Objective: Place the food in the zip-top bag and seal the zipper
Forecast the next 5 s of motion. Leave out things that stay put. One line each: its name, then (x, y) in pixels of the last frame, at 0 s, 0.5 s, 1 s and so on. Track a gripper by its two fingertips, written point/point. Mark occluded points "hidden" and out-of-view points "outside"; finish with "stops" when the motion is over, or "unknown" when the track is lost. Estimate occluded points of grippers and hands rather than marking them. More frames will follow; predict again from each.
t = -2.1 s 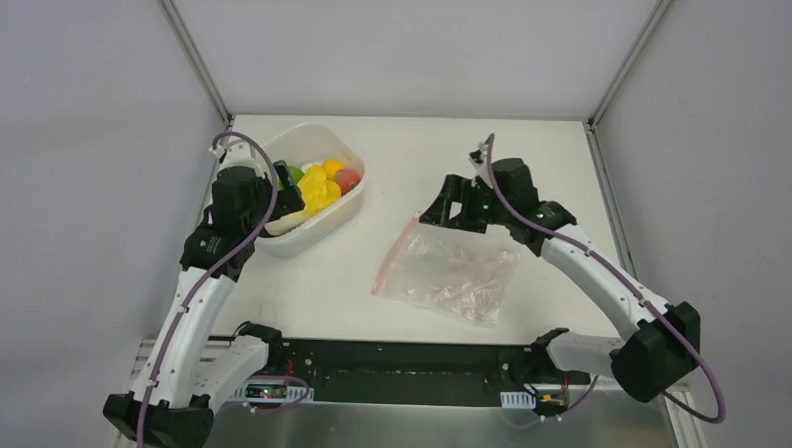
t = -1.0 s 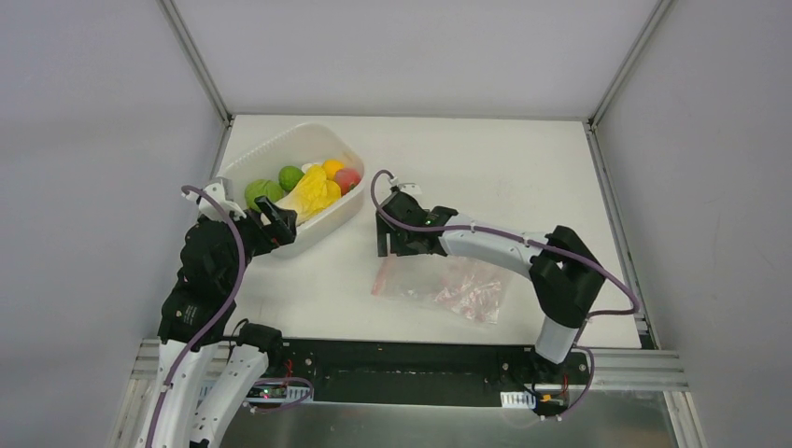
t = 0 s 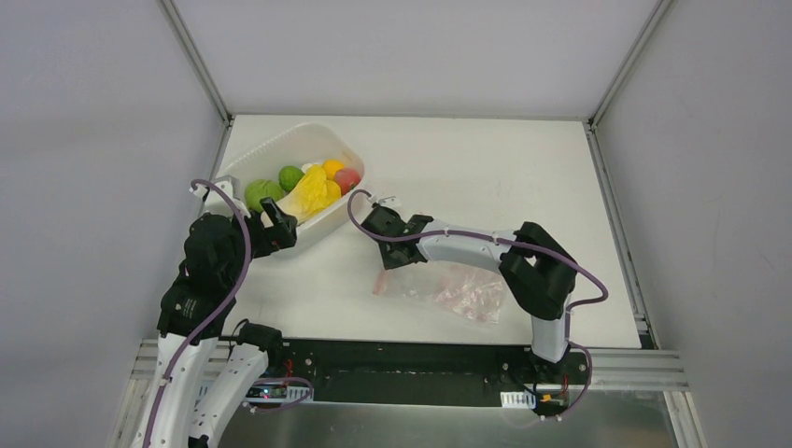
clear zip-top bag with pink zipper: (448, 272) (447, 271) (448, 269) (454, 262) (461, 261) (463, 262) (463, 261) (459, 258) (451, 251) (445, 245) (445, 244)
robot's left gripper: (256, 224)/(294, 216) (256, 224)/(294, 216) (270, 224)/(307, 220) (331, 236)/(358, 238) (382, 242)/(403, 242) (400, 244)/(414, 244) (411, 248)/(418, 248) (405, 240)/(405, 240) (406, 230)/(406, 230) stops
robot's right gripper: (391, 262)/(398, 260) (391, 263)/(395, 262) (392, 266)/(392, 266) (409, 252)/(409, 252) (419, 262)/(419, 262) (421, 262)/(421, 262) (423, 262)/(423, 262) (422, 259)/(431, 255) (412, 217)/(435, 220) (410, 215)/(433, 218) (411, 220)/(420, 221)

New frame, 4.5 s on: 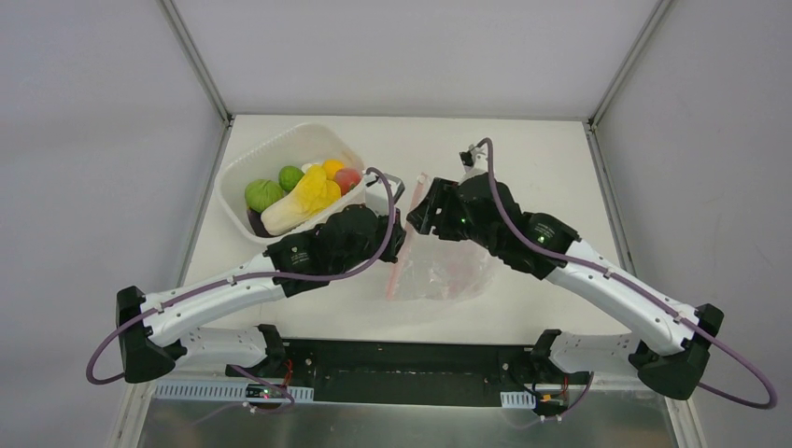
clear zip-top bag with pink zipper: (445, 245) (445, 244) (446, 244) (434, 243) (445, 245) (461, 245) (467, 241) (468, 246) (479, 244) (487, 244) (485, 247)
white plastic tub: (291, 189) (291, 189) (291, 189) (291, 189) (291, 189) (291, 189) (291, 189) (291, 189) (307, 205) (318, 220) (319, 220)
yellow napa cabbage: (302, 202) (302, 202) (302, 202) (302, 202) (302, 202) (302, 202) (302, 202) (302, 202) (323, 218) (339, 232) (341, 231)
pink-red peach: (346, 179) (346, 179) (346, 179) hidden (346, 179) (346, 179) (346, 179) (346, 179) (357, 183) (362, 190) (361, 191)
round green cabbage: (262, 196) (262, 196) (262, 196) (262, 196) (262, 196) (262, 196) (262, 196) (262, 196) (270, 212) hidden (292, 245)
green lime: (291, 177) (291, 177) (291, 177) (291, 177) (291, 177) (291, 177) (291, 177) (291, 177) (296, 200) (301, 217) hidden
yellow lemon: (333, 170) (333, 170) (333, 170) (333, 170) (333, 170) (333, 170) (333, 170) (333, 170) (335, 179) (337, 189) (339, 190)
robot's left gripper: (408, 233)/(408, 233) (409, 231)/(409, 231) (409, 230)/(409, 230) (385, 223)/(385, 223) (383, 221)/(383, 221) (366, 217)/(401, 223) (308, 213)/(347, 216) (298, 223)/(335, 223) (355, 242)/(383, 252) (348, 234)/(381, 246) (308, 227)/(344, 234)
robot's right gripper: (410, 215)/(432, 218) (412, 220)/(420, 221) (420, 227)/(425, 228) (425, 244)/(425, 244) (449, 236)/(449, 236) (438, 227)/(439, 227) (435, 230)/(435, 230) (429, 241)/(429, 241) (444, 233)/(444, 233) (454, 230)/(454, 230) (446, 237)/(447, 237)

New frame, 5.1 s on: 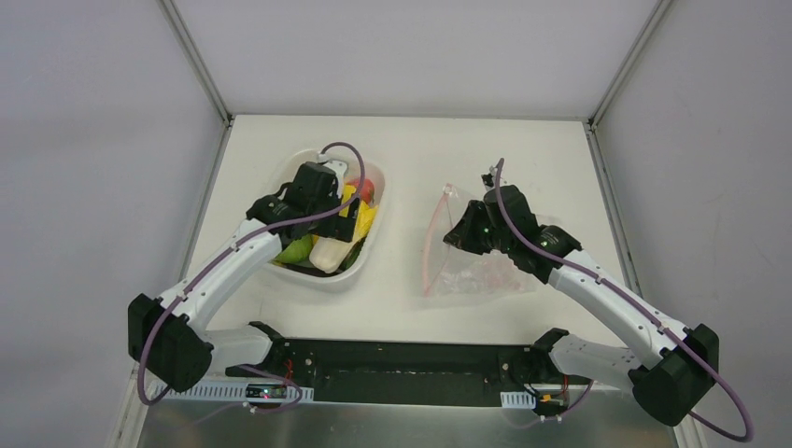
clear zip-top bag with pink zipper: (484, 248) (484, 248) (484, 248) (484, 248) (474, 248) (460, 250) (448, 253) (443, 253) (442, 251) (440, 248) (437, 244)
yellow napa cabbage: (342, 231) (342, 234) (344, 237) (340, 229) (339, 206) (361, 191) (379, 187) (379, 188) (379, 192) (390, 194) (401, 196)
robot's left gripper: (316, 219)/(351, 230) (335, 209)/(366, 219) (350, 221)/(366, 226) (346, 214)/(350, 215) (331, 196)/(336, 197) (349, 183)/(351, 183) (373, 180)/(375, 180) (369, 183)/(371, 183) (370, 190)/(372, 190) (379, 191)/(381, 190) (393, 193)/(398, 192)
robot's right gripper: (446, 238)/(446, 238) (445, 239)/(446, 239) (444, 240)/(445, 240) (444, 240)/(445, 240) (440, 237)/(441, 237) (430, 231)/(430, 231) (424, 226)/(424, 227) (423, 224)/(424, 224) (421, 221)/(421, 221) (421, 212)/(421, 213) (427, 201)/(427, 201)

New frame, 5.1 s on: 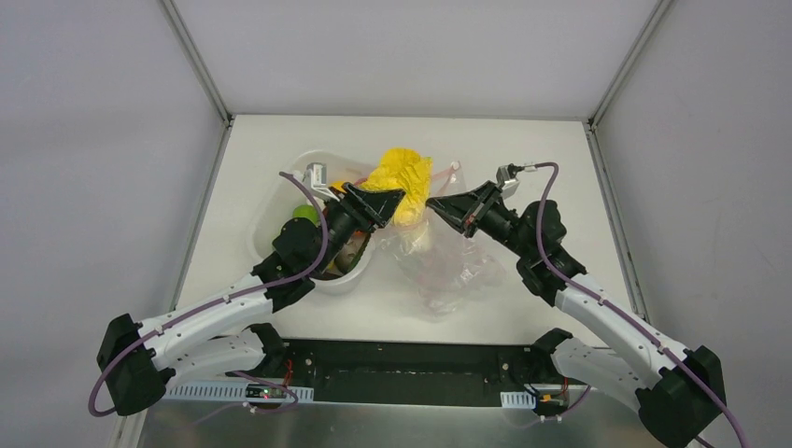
clear zip-top bag with pink zipper: (437, 244) (436, 229) (470, 219) (490, 219) (480, 234) (470, 250) stops
yellow napa cabbage: (403, 197) (428, 236) (466, 234) (490, 236) (486, 251) (481, 266) stops
orange fruit: hidden (358, 220) (358, 220) (358, 220) (358, 220) (358, 220) (358, 220) (357, 221) (358, 221) (367, 206) (370, 204)
robot's left gripper: (390, 191)/(403, 190) (375, 189)/(404, 193) (355, 198)/(389, 206) (334, 200)/(372, 205) (320, 199)/(360, 200) (331, 186)/(367, 182) (346, 185)/(378, 181) (350, 192)/(377, 189) (347, 193)/(371, 190) (336, 195)/(361, 190) (359, 201)/(380, 202)
robot's right gripper: (428, 199)/(428, 200) (436, 197)/(436, 198) (461, 188)/(461, 188) (454, 220)/(454, 220) (441, 244)/(442, 243) (437, 246)/(438, 246) (440, 245)/(441, 245) (440, 245)/(440, 245) (440, 244)/(441, 244) (439, 245)/(440, 245) (440, 235)/(440, 236)

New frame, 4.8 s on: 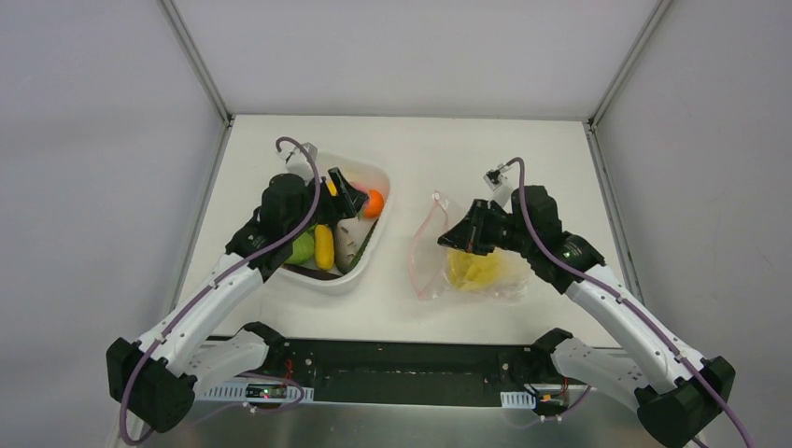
clear zip-top bag with pink zipper: (467, 251) (462, 247) (456, 243) (452, 241) (457, 240) (471, 238) (465, 237) (462, 239) (450, 230) (444, 223) (462, 227)
yellow napa cabbage: (479, 269) (473, 264) (464, 261) (454, 260) (454, 258) (467, 257) (464, 259) (463, 259) (440, 247) (429, 239) (464, 246)
pink-red peach: (356, 196) (396, 217) (426, 226) (441, 212) (457, 210) (467, 229) (462, 228) (460, 229) (453, 226) (450, 224) (469, 226)
robot's left gripper: (343, 198)/(366, 195) (397, 221)/(416, 227) (422, 225)/(440, 234) (431, 211)/(453, 219) (444, 199)/(471, 210) (431, 197)/(460, 213) (396, 204)/(429, 217) (417, 227)/(421, 230) (421, 203)/(421, 203) (436, 213)/(436, 213) (433, 215)/(433, 215)
robot's right gripper: (439, 239)/(440, 239) (442, 227)/(443, 227) (445, 219)/(445, 219) (451, 215)/(451, 215) (469, 206)/(469, 206) (486, 199)/(487, 200) (467, 207)/(467, 207) (464, 209)/(464, 209) (488, 197)/(488, 197) (483, 204)/(484, 205) (483, 195)/(483, 195)

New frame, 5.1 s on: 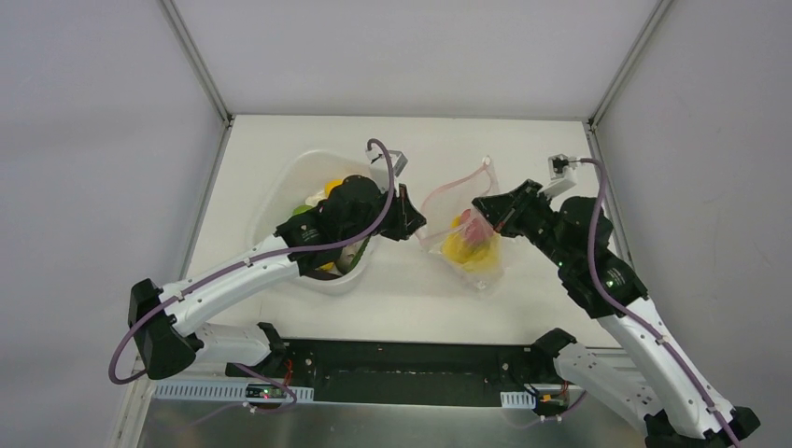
clear zip-top bag with pink zipper: (465, 228) (456, 237) (450, 240) stops
pink-red peach: (473, 226) (453, 235) (445, 238) stops
orange fruit: hidden (370, 204) (370, 204) (370, 204) (369, 204) (363, 205) (358, 205) (360, 196) (379, 206) (412, 217) (427, 217)
robot's left gripper: (425, 217)/(425, 217) (389, 211)/(420, 218) (337, 200)/(373, 203) (344, 201)/(375, 197) (353, 198)/(382, 193) (356, 205)/(379, 200) (347, 202)/(371, 196) (342, 193)/(366, 188) (371, 204)/(394, 209) (405, 219)/(427, 230) (421, 222)/(444, 234)
robot's right gripper: (475, 199)/(476, 199) (454, 211)/(455, 211) (448, 214)/(448, 214) stops

